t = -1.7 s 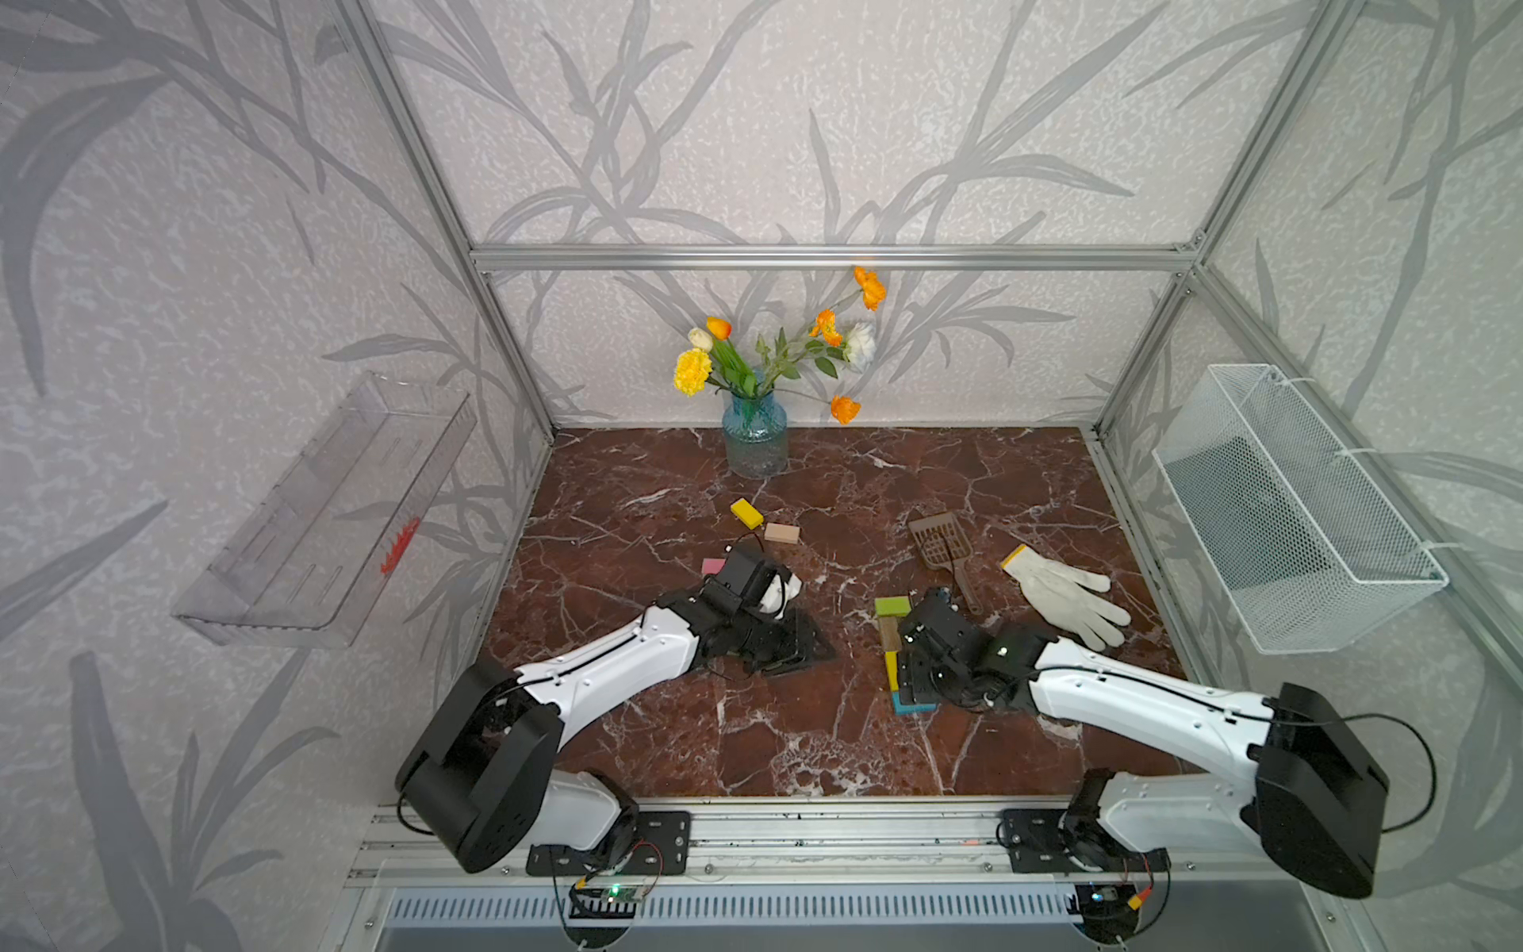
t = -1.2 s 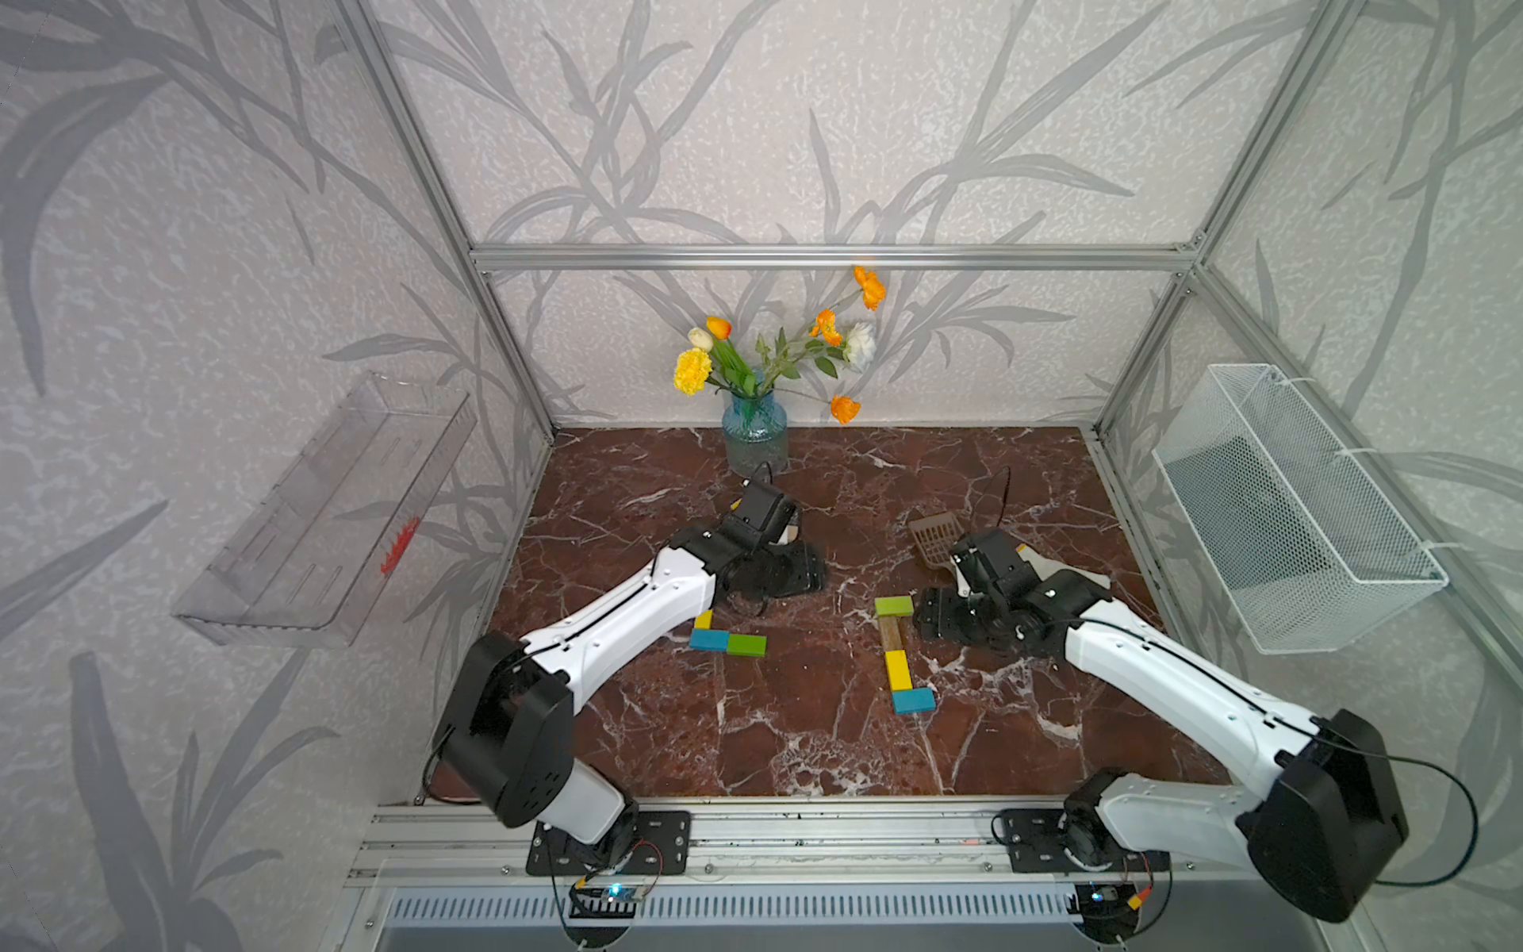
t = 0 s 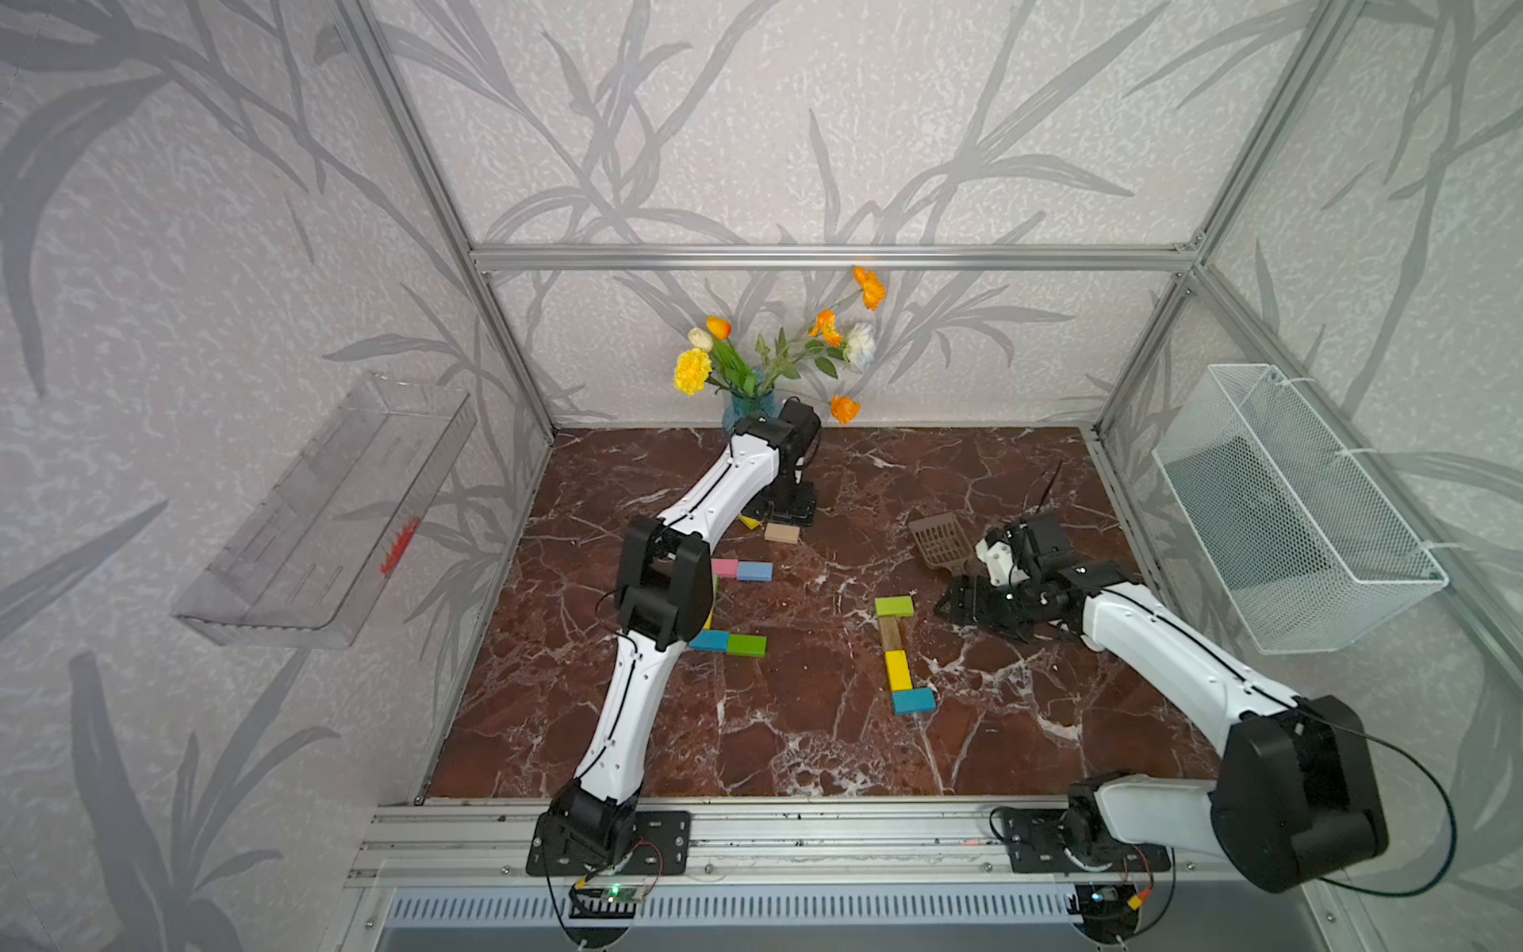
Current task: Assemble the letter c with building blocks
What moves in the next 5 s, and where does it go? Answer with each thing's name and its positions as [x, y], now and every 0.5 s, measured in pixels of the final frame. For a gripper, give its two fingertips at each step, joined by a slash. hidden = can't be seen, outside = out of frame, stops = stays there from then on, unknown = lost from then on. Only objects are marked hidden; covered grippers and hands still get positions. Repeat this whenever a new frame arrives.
tan wooden block: [781, 533] [781, 533] [781, 533] [782, 533] [783, 533] [789, 541] [833, 550] [885, 563] [917, 577] [928, 588] [933, 595]
robot's left gripper: [765, 517]/[803, 525] [761, 528]/[798, 532] [768, 535]/[804, 536] [769, 532]/[807, 532] [773, 531]/[805, 532] [775, 545]/[805, 544] [820, 546]/[852, 542] [871, 566]/[904, 557] [906, 579]/[938, 568] [918, 592]/[950, 581] [919, 602]/[951, 591]
robot's right gripper: [936, 611]/[978, 625] [942, 602]/[981, 618] [951, 603]/[988, 622] [958, 598]/[992, 620] [963, 597]/[995, 621] [960, 600]/[991, 624] [959, 604]/[990, 630] [964, 596]/[995, 623] [984, 591]/[1013, 621] stops

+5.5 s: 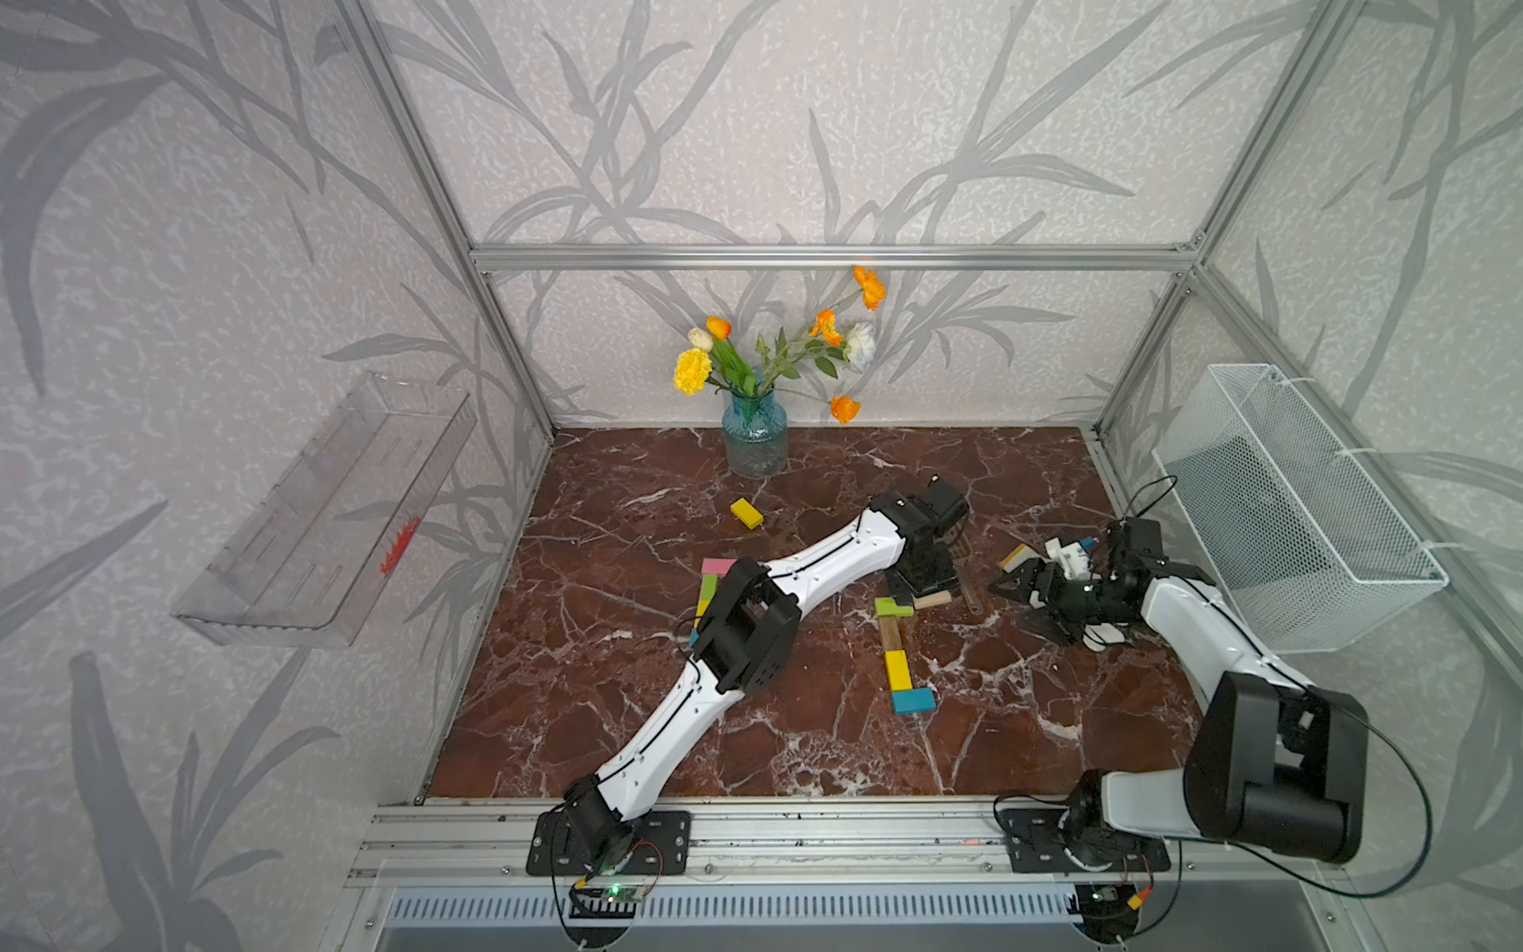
robot's left gripper: [919, 602]/[951, 591] [919, 601]/[953, 590] [920, 600]/[955, 589] [921, 600]/[956, 589] [923, 600]/[959, 588] [921, 601]/[958, 589] [917, 584]/[953, 575] [853, 583]/[886, 572] [848, 578]/[880, 572] [838, 588]/[869, 582] [837, 591]/[867, 585]
robot's right gripper: [991, 589]/[1017, 619] [992, 589]/[1018, 620] [992, 589]/[1018, 620] [992, 588]/[1019, 620] [992, 588]/[1019, 620] [991, 589]/[1019, 621] [969, 606]/[983, 618] [969, 628]/[971, 629] [955, 628]/[957, 629] [945, 614]/[947, 615] [945, 606]/[947, 607]

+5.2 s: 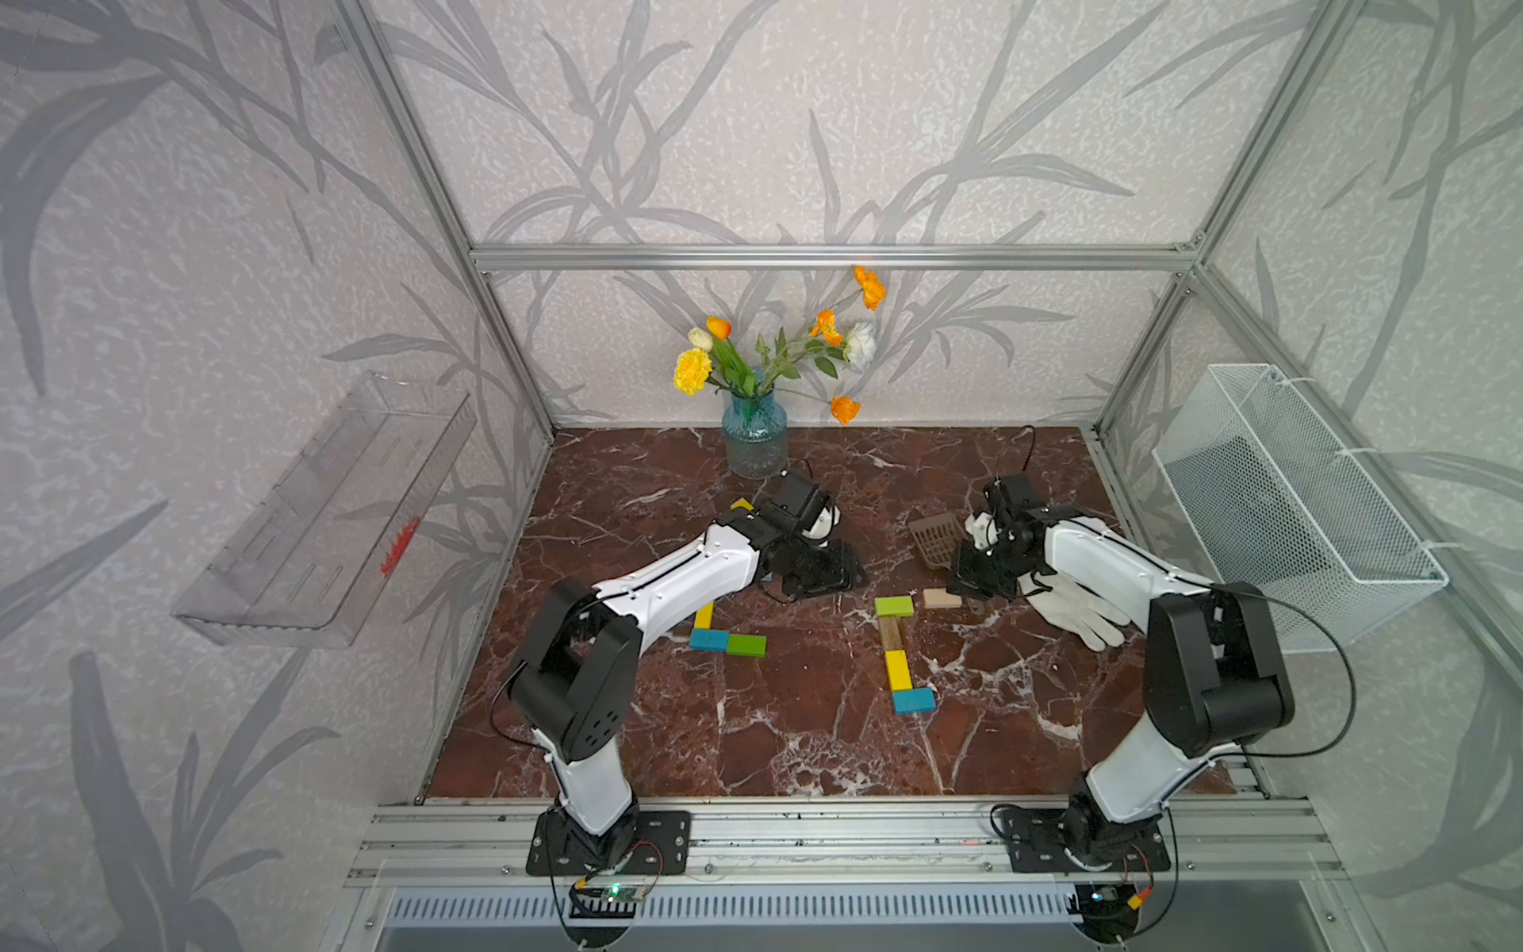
robot's left gripper: [837, 589]/[868, 583] [836, 590]/[866, 584] [837, 593]/[866, 586] [838, 593]/[867, 586] [836, 594]/[865, 588] [836, 593]/[865, 587] [815, 579]/[850, 570] [742, 526]/[782, 511] [728, 522]/[763, 508] stops
robot's right gripper: [948, 590]/[949, 591] [946, 594]/[947, 594] [944, 596]/[945, 597] [936, 599]/[937, 599] [931, 600]/[932, 600] [929, 600]/[931, 600] [924, 574]/[928, 574] [926, 561]/[955, 568] [926, 571]/[963, 582] [937, 574]/[970, 586] [941, 570]/[973, 582]

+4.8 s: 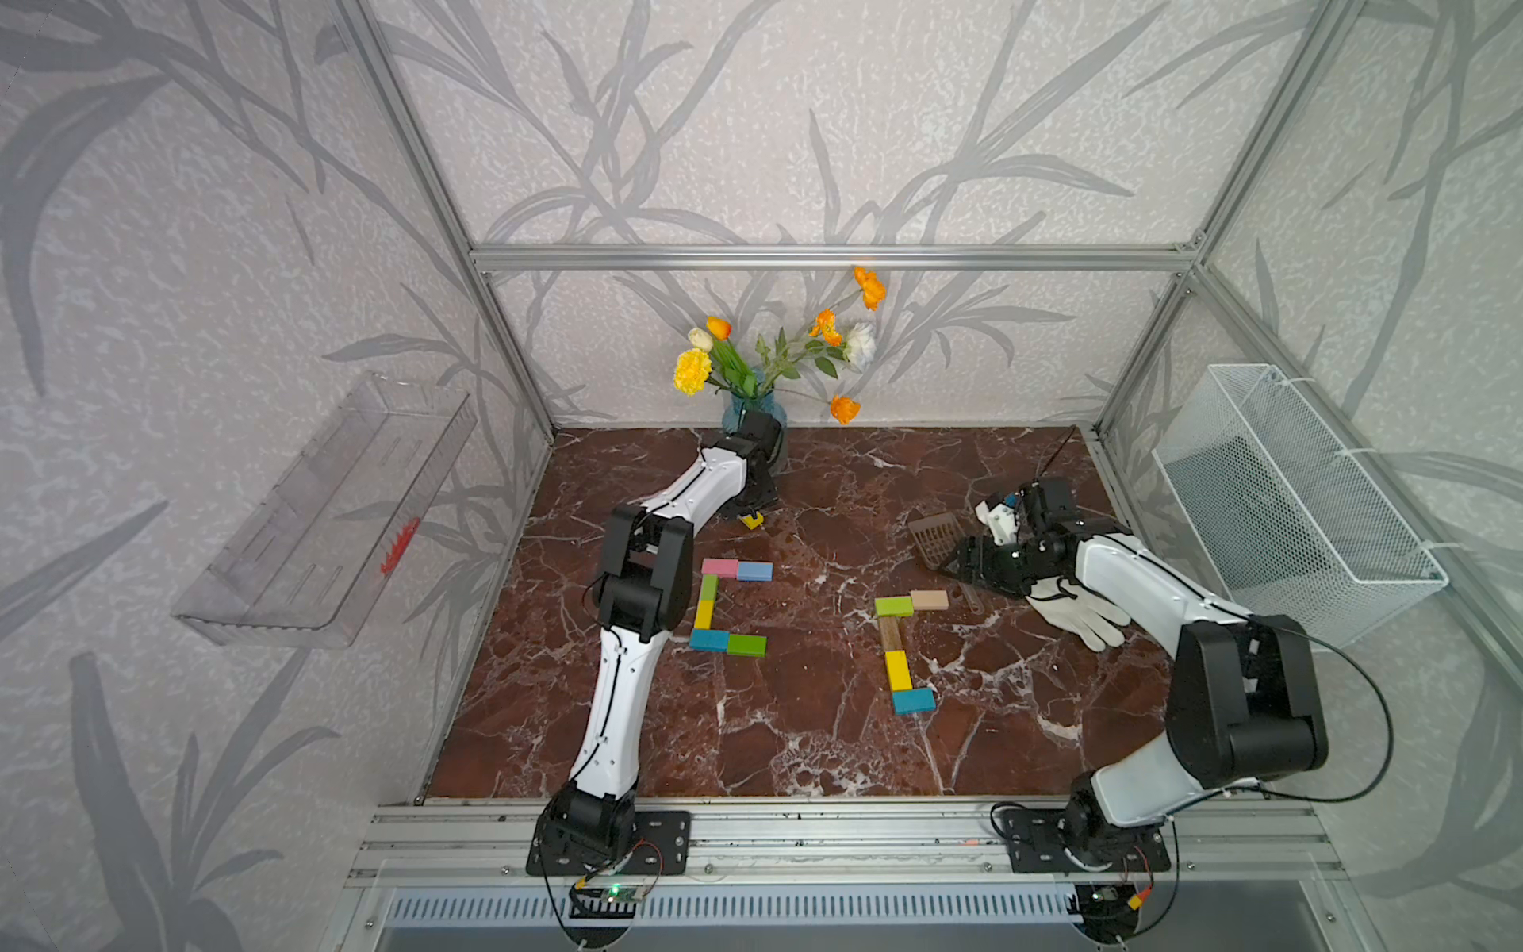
yellow block: [747, 512] [747, 512] hidden [752, 514] [752, 514] [752, 516] [806, 514] [864, 512] [895, 534] [917, 553] [921, 557]
robot's left gripper: [733, 511]/[759, 501] [739, 513]/[754, 507] [738, 521]/[756, 514] [744, 505]/[769, 497] [741, 513]/[764, 507] [746, 515]/[760, 511] [797, 507]/[812, 505] [860, 516]/[873, 518] [896, 536]/[906, 542] [916, 551]/[924, 561] [920, 556]/[927, 567]
robot's right gripper: [940, 571]/[972, 583] [942, 569]/[973, 580] [936, 567]/[963, 582] [936, 566]/[963, 582] [934, 568]/[960, 585] [933, 564]/[959, 582] [925, 546]/[947, 566] [923, 542]/[942, 561] [932, 531]/[946, 545] [932, 535]/[943, 546] [929, 546]/[937, 554]

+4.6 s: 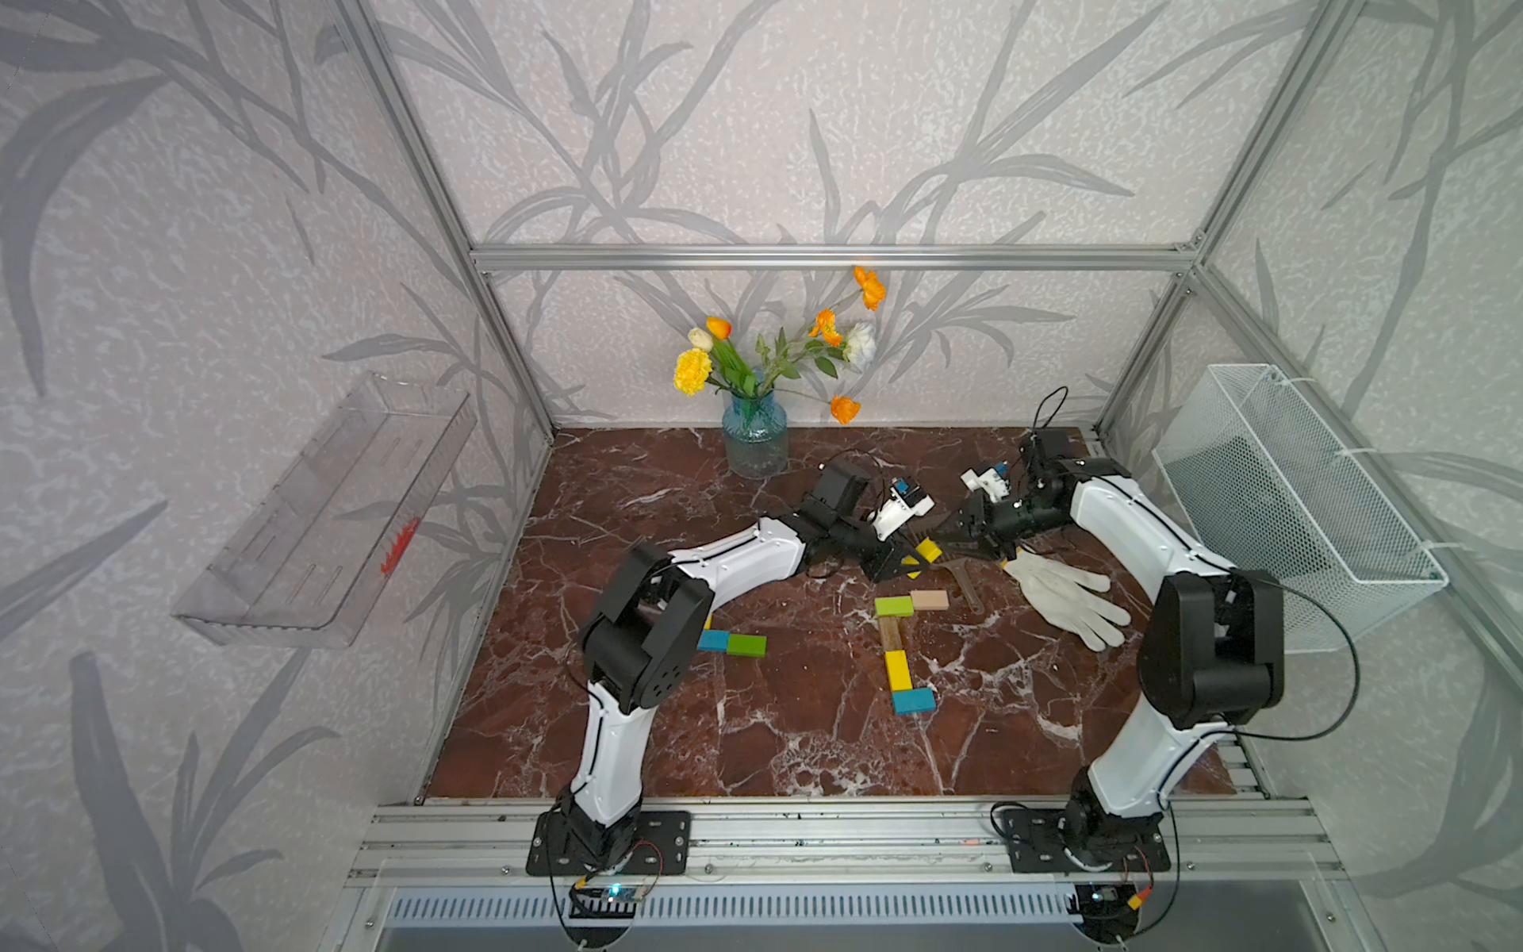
yellow block: [921, 557] [921, 557] [928, 555] [940, 593] [952, 643] [966, 662] [966, 678] [960, 680] stops
robot's left gripper: [918, 553]/[925, 563] [920, 557]/[926, 569] [912, 549]/[927, 575] [876, 511]/[898, 528] [878, 534]/[904, 544] [890, 571]/[916, 581] stops
robot's right gripper: [931, 537]/[942, 548] [929, 548]/[937, 556] [930, 554]/[935, 559] [950, 588]/[955, 593] [963, 642]/[968, 646] [976, 661]/[982, 666] [976, 677]/[982, 682] [970, 677]/[976, 682] [965, 683]/[971, 688] [964, 679]/[980, 692] [974, 672]/[980, 676]

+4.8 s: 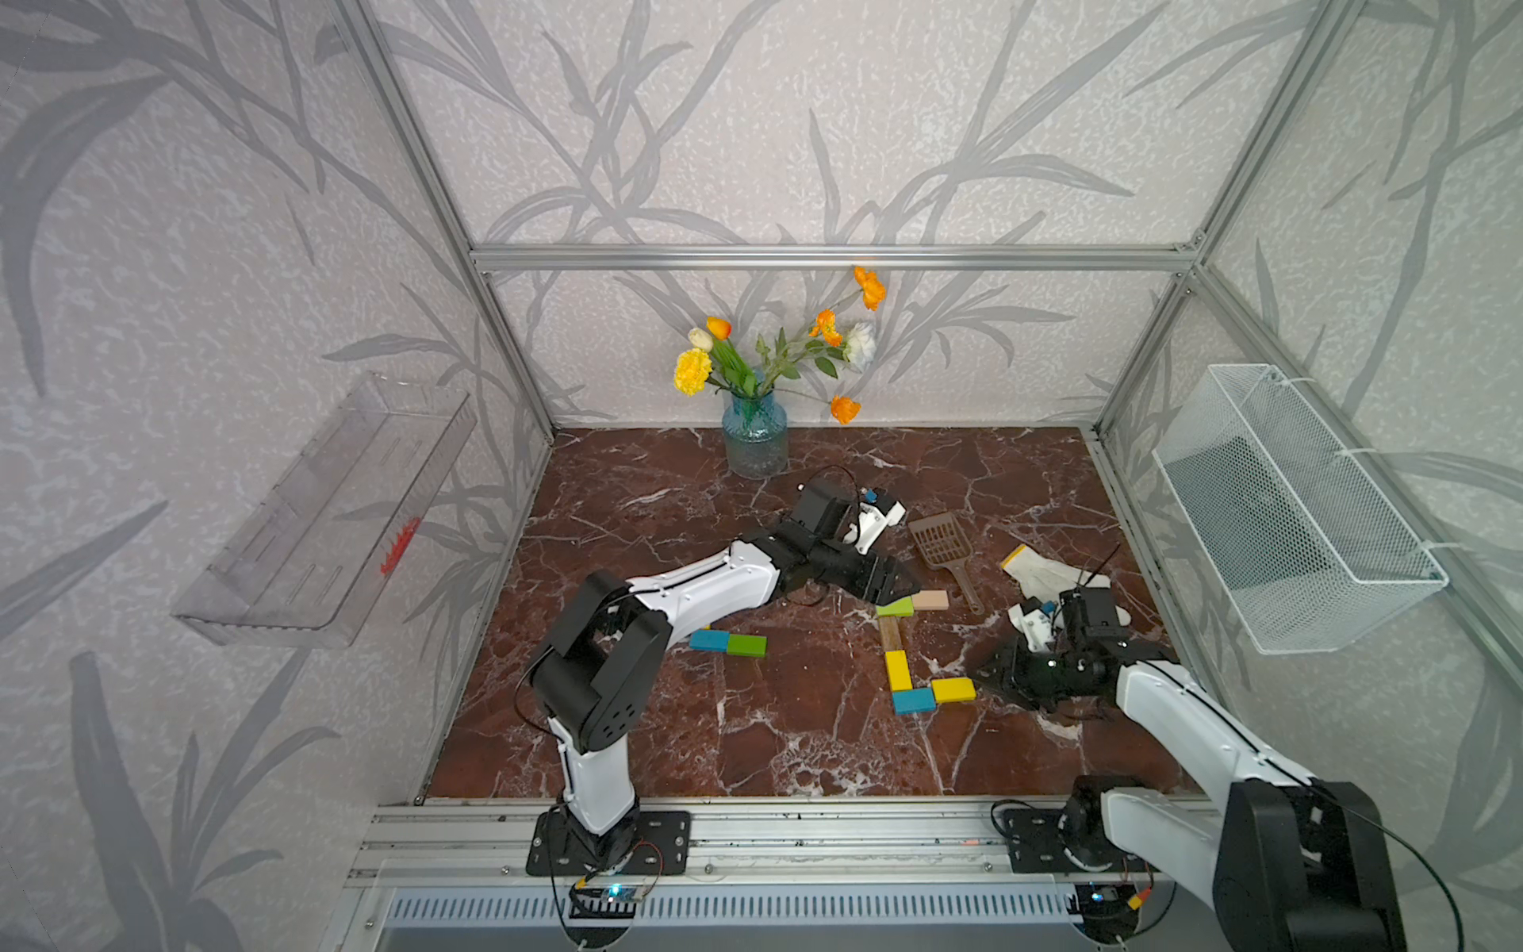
robot's right gripper: [969, 674]/[982, 684] [948, 659]/[950, 659] [947, 663]/[949, 664] [947, 669]/[948, 669] [945, 672]/[947, 673] [945, 678]/[947, 678] [950, 661]/[952, 661] [985, 672]/[987, 672] [984, 686]/[986, 686] [976, 686]/[978, 687] [971, 679]/[973, 680]

